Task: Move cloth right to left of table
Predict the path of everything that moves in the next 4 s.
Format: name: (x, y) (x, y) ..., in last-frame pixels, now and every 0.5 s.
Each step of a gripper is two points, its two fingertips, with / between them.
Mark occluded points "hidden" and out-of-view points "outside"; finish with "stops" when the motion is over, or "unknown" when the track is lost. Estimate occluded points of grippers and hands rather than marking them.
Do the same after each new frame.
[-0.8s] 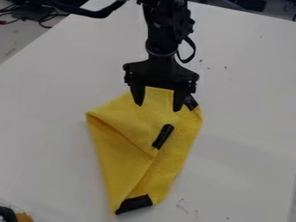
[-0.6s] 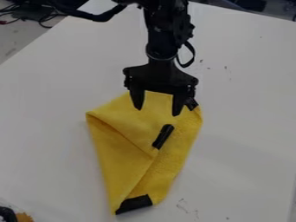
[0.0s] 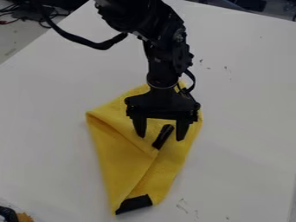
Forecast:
yellow cloth with black tape: (145, 140) (145, 140) (146, 141) (148, 138) (151, 133) (139, 120) (131, 112) (129, 112) (127, 112)
black robot gripper: (142, 138)/(179, 141) (149, 146)/(173, 149) (154, 147)/(165, 148) (148, 136)/(153, 136) (122, 114)/(126, 113) (93, 112)/(98, 111) (68, 107)/(78, 106) (49, 95)/(68, 94) (29, 84)/(58, 82)

